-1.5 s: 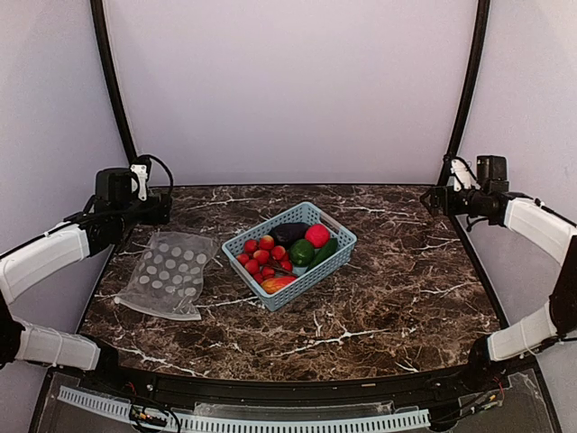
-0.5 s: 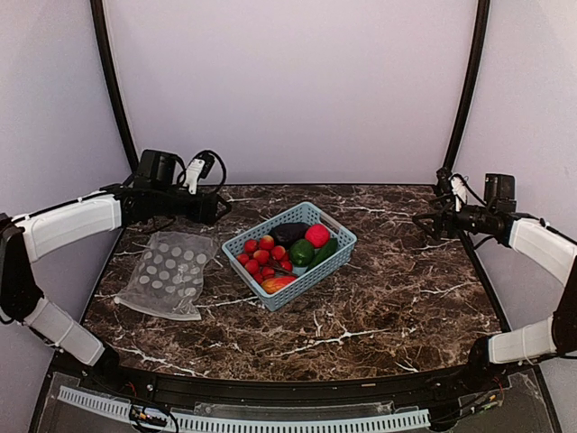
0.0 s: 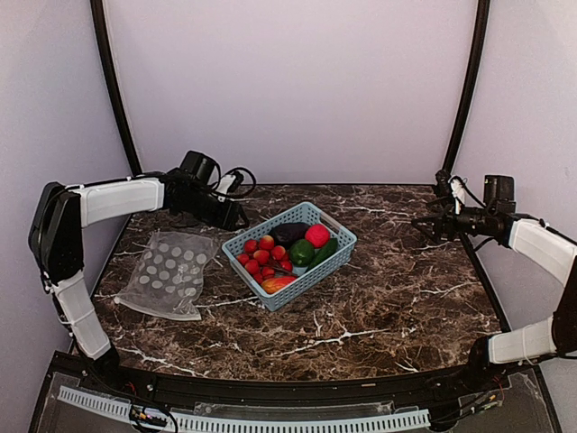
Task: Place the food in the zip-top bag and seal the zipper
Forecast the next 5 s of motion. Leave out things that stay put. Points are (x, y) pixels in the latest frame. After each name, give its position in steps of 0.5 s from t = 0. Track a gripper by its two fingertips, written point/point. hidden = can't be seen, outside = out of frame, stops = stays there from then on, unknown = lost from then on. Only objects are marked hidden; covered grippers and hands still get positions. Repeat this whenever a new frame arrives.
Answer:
light blue plastic basket: (289, 255) (279, 255) (268, 254) (257, 254) (248, 253) stops
bunch of red lychees: (262, 258) (255, 260) (247, 262) (239, 264) stops
red-orange mango: (279, 284) (275, 283) (272, 281) (269, 280) stops
robot's left gripper: (236, 222)/(249, 225) (242, 235)/(251, 238) (225, 247)/(226, 247) (192, 245)/(209, 247) (162, 247)/(191, 249) (179, 262)/(196, 264) (173, 241)/(177, 241) (128, 239)/(151, 231) (136, 259)/(149, 252) (144, 260)/(146, 259) (136, 224)/(139, 223)
robot's right gripper: (413, 222)/(427, 206) (413, 223)/(426, 207) (413, 225)/(426, 209) (410, 228)/(422, 212) (407, 232)/(419, 216) (407, 233)/(418, 217) (405, 234)/(416, 218) stops

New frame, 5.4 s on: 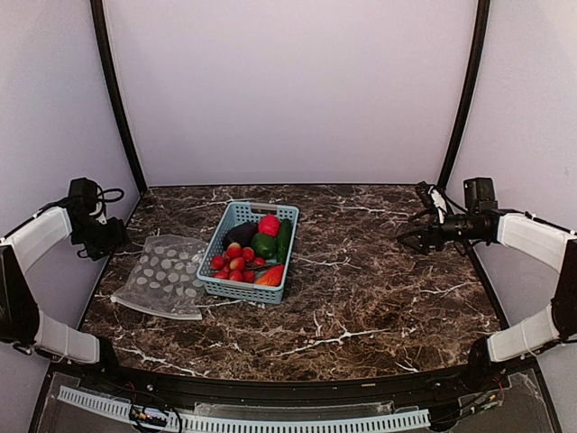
clear polka-dot zip-top bag: (165, 277) (168, 277) (180, 218) (204, 166) (304, 196) (348, 243) (352, 256) stops
robot's left gripper: (112, 251)/(131, 241) (134, 299)/(141, 295) (127, 238)/(127, 238) (174, 160)/(174, 160) (283, 188)/(283, 188) (295, 214)/(322, 207) (289, 181)/(317, 157) (291, 168)/(315, 139) (258, 232)/(285, 237) (185, 169)/(223, 180) (176, 208)/(202, 219)
robot's right gripper: (399, 239)/(409, 222) (394, 242)/(403, 224) (389, 248)/(398, 228) (392, 210)/(400, 191) (396, 200)/(404, 182) (393, 214)/(401, 199) (382, 211)/(390, 201) (379, 212)/(388, 204) (359, 268)/(363, 246) (342, 299)/(343, 275) (339, 296)/(342, 278)

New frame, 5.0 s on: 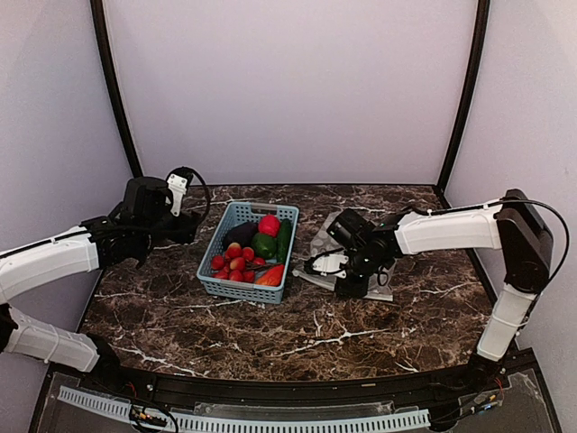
clear polka-dot zip-top bag: (352, 256) (352, 255) (355, 237) (352, 222) (351, 224) (348, 220) (346, 221) (343, 221) (341, 219) (336, 215) (340, 215)
robot's left gripper: (173, 206)/(200, 216) (180, 202)/(205, 213) (224, 192)/(248, 200) (303, 209)/(327, 206) (320, 210)/(342, 203) (326, 210)/(344, 204) (324, 215)/(328, 214) (326, 200)/(328, 199) (328, 194)/(330, 193) stops
robot's right gripper: (340, 295)/(343, 278) (344, 282)/(344, 282) (358, 224)/(358, 224) (357, 206)/(357, 206) (359, 203)/(359, 203) (355, 203)/(355, 202) (351, 196)/(355, 192) (336, 211)/(349, 195) (338, 213)/(355, 196) (338, 204)/(359, 186) (350, 188)/(360, 179)

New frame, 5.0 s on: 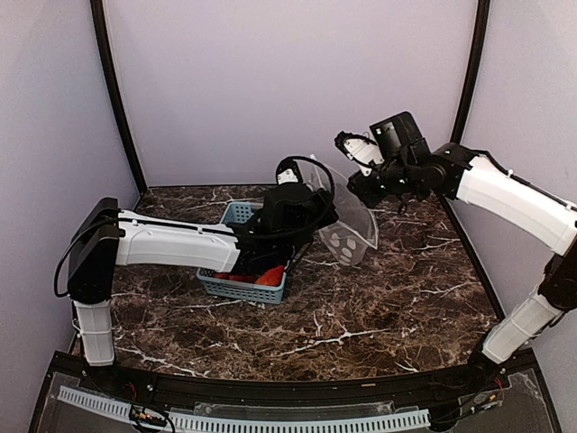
clear polka-dot zip-top bag: (341, 215) (343, 215) (365, 205) (370, 212) (361, 226) stops
bunch of red lychees: (236, 264) (236, 264) (236, 264) (236, 264) (236, 264) (236, 264) (236, 264) (236, 264) (236, 264) (237, 255) (243, 237)
robot's left gripper: (329, 195)/(329, 195) (331, 196)/(332, 196) (326, 194)/(346, 188) (281, 200)/(311, 197) (232, 208)/(268, 223) (239, 235)/(261, 248) (274, 259)/(281, 273) (270, 258)/(273, 268) (267, 264)/(269, 270) (262, 264)/(262, 265) (263, 231)/(263, 232)
robot's right gripper: (350, 188)/(360, 178) (351, 193)/(360, 184) (377, 179)/(377, 179) (379, 176)/(379, 176) (356, 226)/(356, 226) (356, 224)/(356, 224) stops

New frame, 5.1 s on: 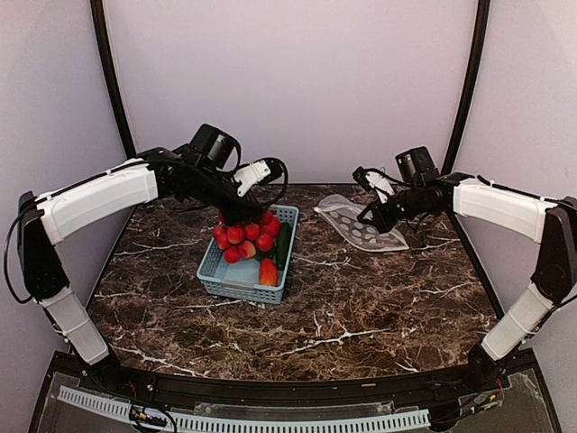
clear polka-dot zip-top bag: (361, 224) (361, 210) (362, 216) (360, 212) (358, 208) (361, 209) (364, 210) (353, 213) (345, 213) (351, 207) (351, 212)
bunch of red lychees: (244, 234) (291, 222) (336, 201) (353, 212) (354, 216) (349, 205) (352, 203) (356, 199) (352, 204) (351, 213) (349, 215)
red-orange mango: (268, 273) (249, 276) (253, 275) (253, 275) (253, 275) (253, 275) hidden (253, 275) stops
robot's left gripper: (262, 212)/(263, 213) (290, 193)/(291, 194) (323, 170)/(324, 171) (351, 176)/(351, 177) (339, 194)/(340, 194) (337, 182)/(338, 182) (334, 187)/(350, 189) (325, 143)/(351, 150) (327, 178)/(360, 190) (337, 159)/(371, 173) (318, 174)/(350, 194)
robot's right gripper: (360, 218)/(360, 218) (357, 193)/(357, 193) (354, 203)/(354, 203) (350, 200)/(350, 200) (357, 188)/(357, 188) (358, 186)/(358, 186) (362, 181)/(362, 181) (366, 178)/(366, 178) (360, 178)/(360, 178) stops

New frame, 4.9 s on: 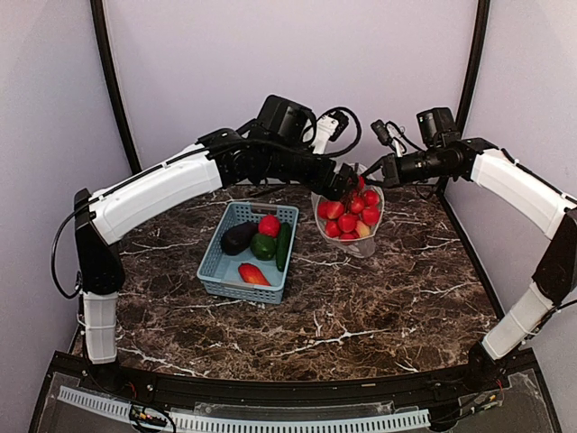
clear polka-dot zip-top bag: (349, 211) (358, 218) (353, 227) (352, 230) (356, 233) (354, 233) (354, 233) (354, 233) (359, 227) (369, 203) (371, 191)
bunch of red lychees: (348, 211) (353, 230) (351, 242) (351, 244) (356, 245) (354, 245) (354, 246) (354, 246) (357, 242) (367, 224) (376, 212)
robot's left gripper: (323, 164)/(356, 183) (312, 188)/(342, 210) (302, 240)/(322, 247) (323, 252)/(338, 254) (329, 267)/(341, 267) (340, 273)/(341, 273) (341, 266)/(345, 266) (340, 267)/(345, 266) (344, 257)/(344, 257) (369, 203)/(369, 203) (334, 215)/(362, 211)
robot's right gripper: (361, 179)/(361, 179) (360, 183)/(360, 183) (358, 195)/(358, 195) (355, 195)/(355, 195) (353, 203)/(353, 203) (352, 202)/(352, 202) (352, 202)/(352, 202) (352, 202)/(352, 202) (364, 193)/(364, 193) (368, 168)/(368, 168) (377, 166)/(377, 166)

